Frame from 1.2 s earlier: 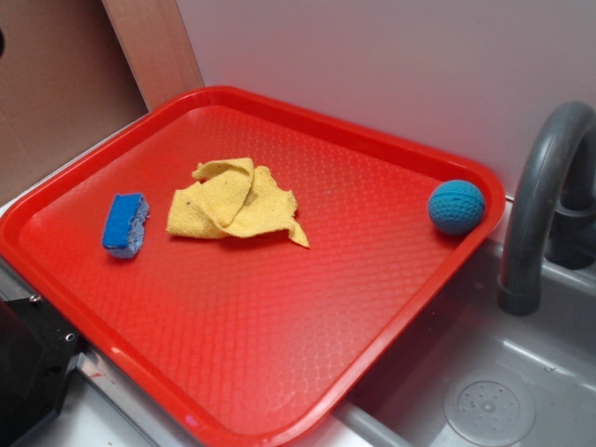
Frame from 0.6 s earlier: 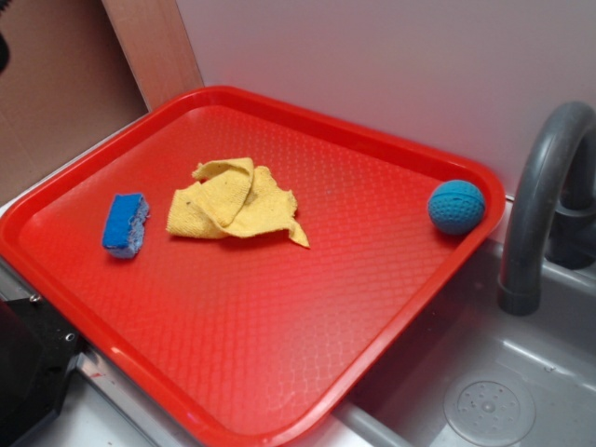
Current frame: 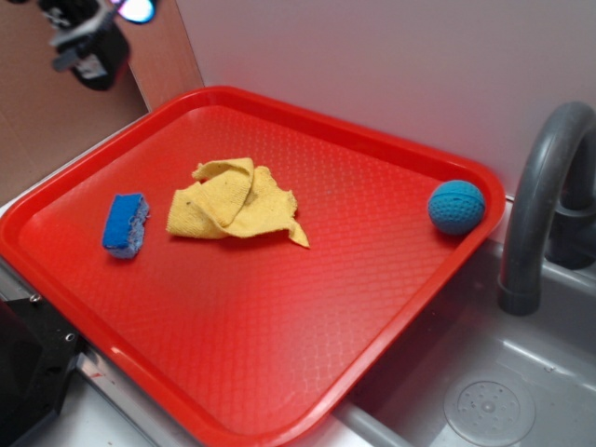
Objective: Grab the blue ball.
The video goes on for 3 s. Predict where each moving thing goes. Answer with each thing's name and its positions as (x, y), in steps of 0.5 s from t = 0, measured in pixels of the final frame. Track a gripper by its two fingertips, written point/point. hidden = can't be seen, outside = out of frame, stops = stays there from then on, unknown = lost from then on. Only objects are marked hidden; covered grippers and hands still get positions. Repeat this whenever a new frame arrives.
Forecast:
blue ball: (456, 207) (456, 207) (456, 207) (459, 208) (463, 206) (419, 193) (309, 145)
black robot gripper: (104, 85)/(143, 20) (240, 131)/(288, 73) (346, 193)/(389, 142) (404, 236)/(443, 185) (431, 238)/(461, 189) (398, 224)/(422, 176) (298, 180)/(315, 133)

